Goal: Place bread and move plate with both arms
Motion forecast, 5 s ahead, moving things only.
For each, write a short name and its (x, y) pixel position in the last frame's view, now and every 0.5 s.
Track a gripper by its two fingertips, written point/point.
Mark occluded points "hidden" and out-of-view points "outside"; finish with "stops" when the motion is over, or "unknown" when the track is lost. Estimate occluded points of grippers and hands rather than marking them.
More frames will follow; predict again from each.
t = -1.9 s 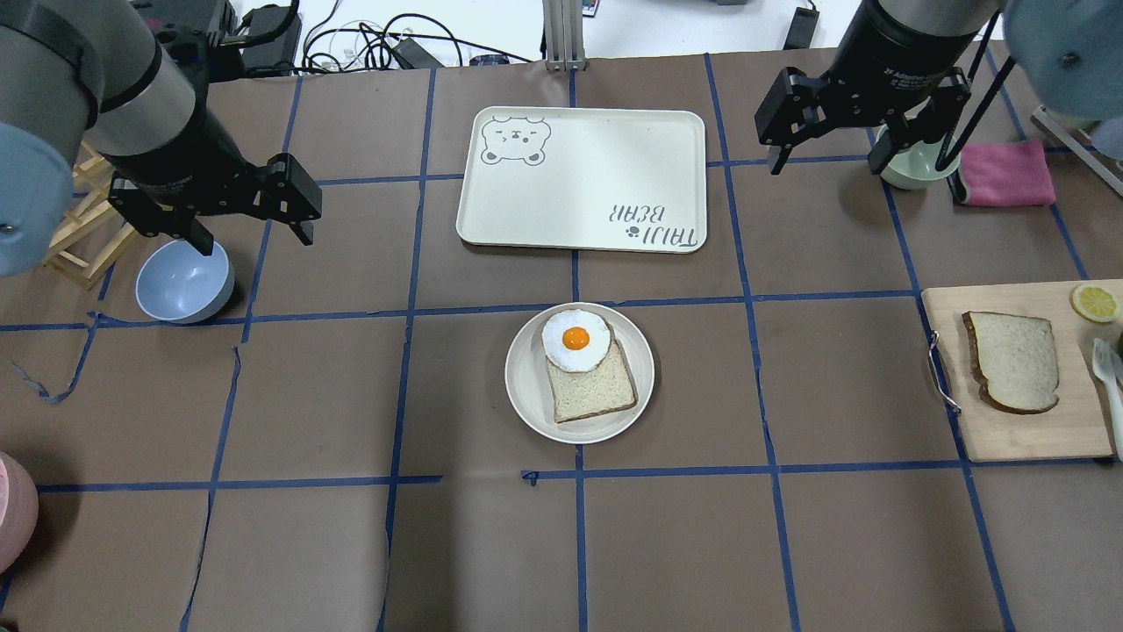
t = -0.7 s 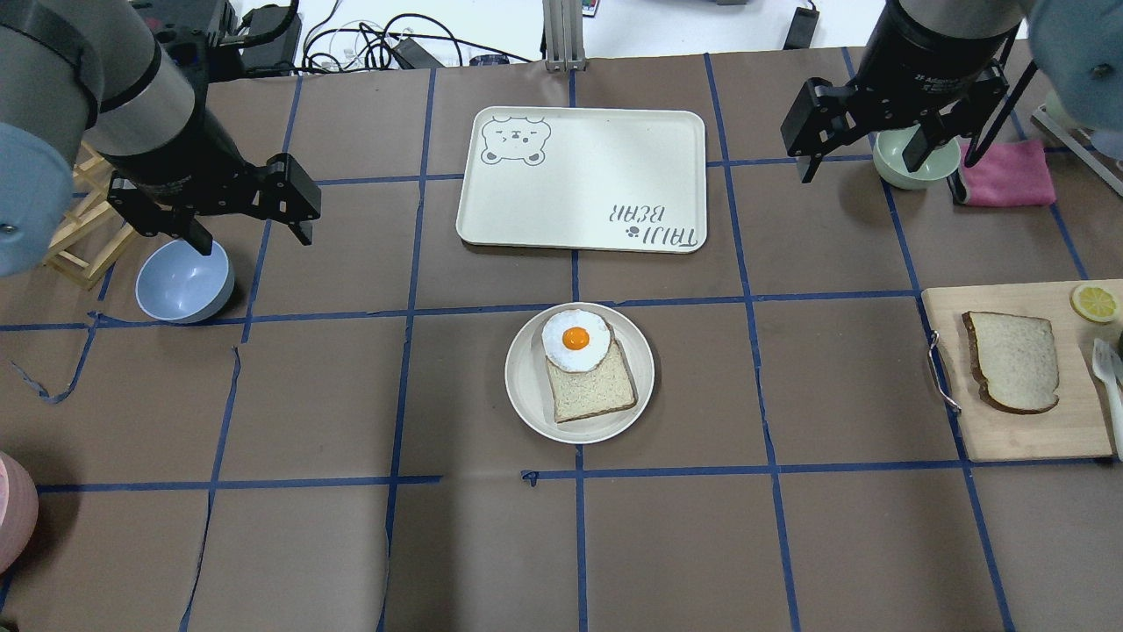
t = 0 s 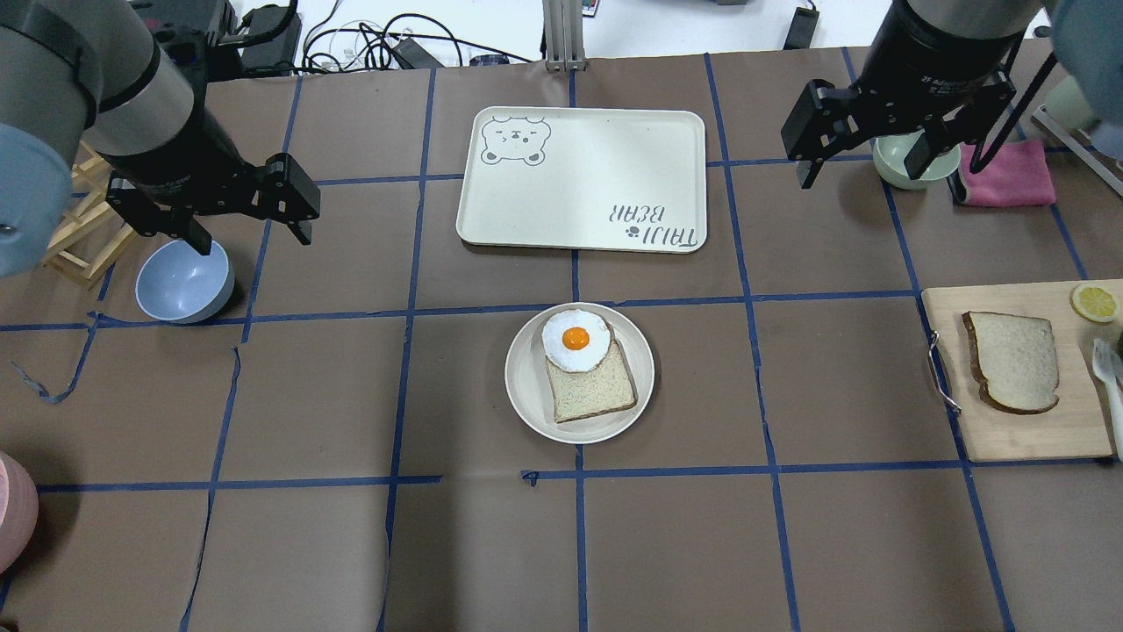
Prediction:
bread slice with dark crust: (1012, 362) (1012, 362) (1012, 362) (1012, 362) (1012, 362) (1012, 362) (1012, 362) (1012, 362) (1017, 363) (1032, 341) (1025, 298)
robot's right gripper: (805, 180)/(904, 172) (803, 189)/(900, 182) (835, 221)/(929, 212) (904, 282)/(983, 275) (964, 328)/(1020, 322) (982, 351)/(1016, 349) (975, 359)/(1010, 360) (972, 368)/(1000, 369) (982, 374)/(988, 374) (995, 364)/(999, 364) (1001, 306)/(1004, 306)

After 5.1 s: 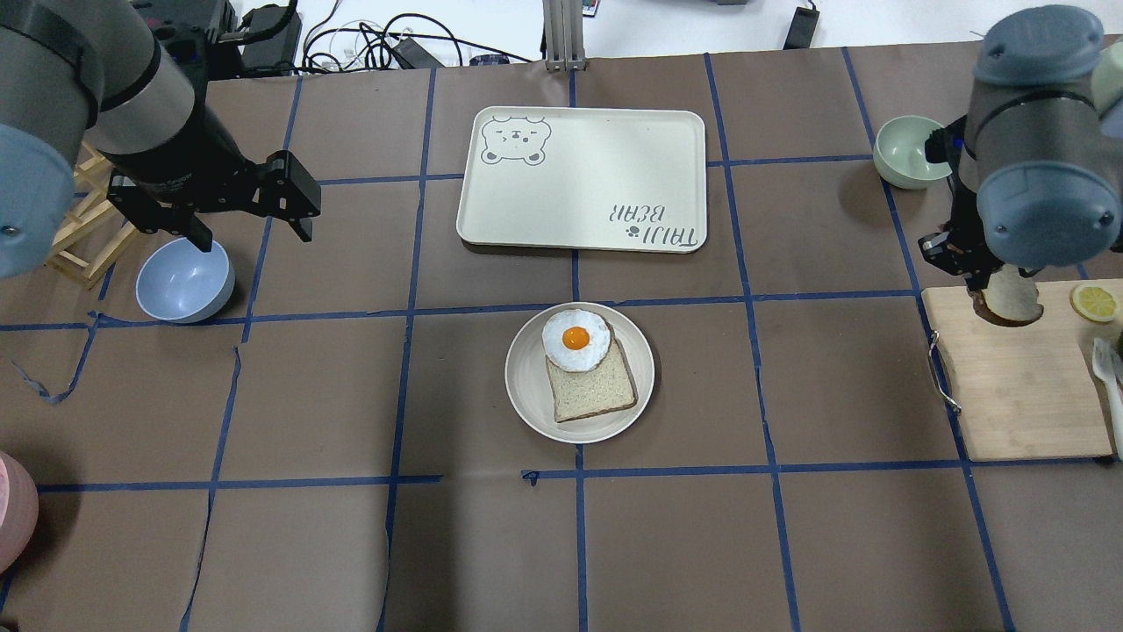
bread slice with dark crust: (1005, 276) (832, 254) (651, 277) (598, 320) (586, 348) (581, 360) stops
robot's left gripper: (212, 244)/(304, 234) (211, 244)/(303, 234) (211, 244)/(304, 234) (212, 245)/(304, 235) (212, 245)/(305, 235) (212, 245)/(304, 235) (224, 251)/(313, 242) (228, 256)/(315, 247) (297, 282)/(375, 274) (396, 322)/(459, 318) (450, 360)/(496, 355)
robot's right gripper: (974, 286)/(978, 286) (780, 248)/(784, 248) (625, 281)/(628, 280) (567, 326)/(570, 326) (557, 355)/(560, 355) (531, 341)/(558, 340) (593, 263)/(669, 255) (721, 160)/(808, 150) (748, 125)/(839, 116) (765, 109)/(861, 98) (765, 102)/(861, 92)

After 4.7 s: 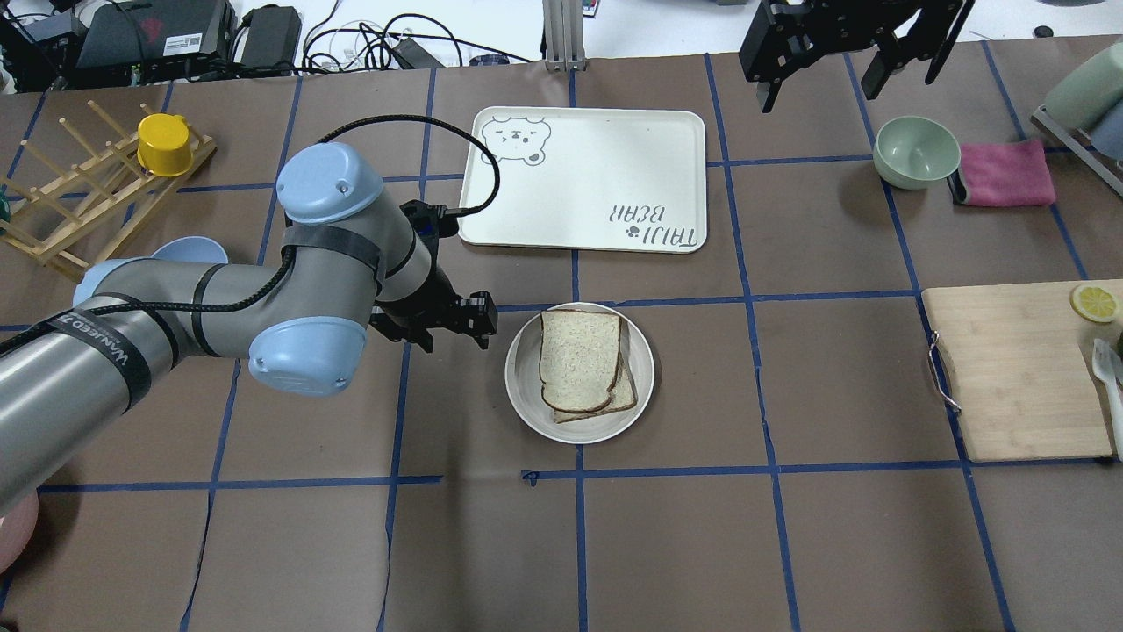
bread slice with dark crust: (581, 360) (581, 360) (581, 360) (579, 353) (569, 302) (558, 251) (565, 216) (576, 184) (581, 172) stops
round white plate: (579, 372) (579, 372) (579, 372) (578, 365) (568, 317) (558, 269) (563, 232) (570, 197) (575, 184) stops
square bread slice: (590, 377) (590, 377) (590, 377) (588, 370) (579, 321) (570, 272) (574, 235) (580, 201) (583, 188) stops
robot's left gripper: (425, 343)/(481, 339) (461, 368)/(504, 362) (480, 373)/(520, 367) (504, 373)/(513, 371) (506, 333)/(509, 332) (485, 277)/(488, 276) (482, 205)/(485, 205) (501, 180)/(504, 180) (509, 185)/(518, 183) (456, 171)/(506, 162) (375, 129)/(440, 119)

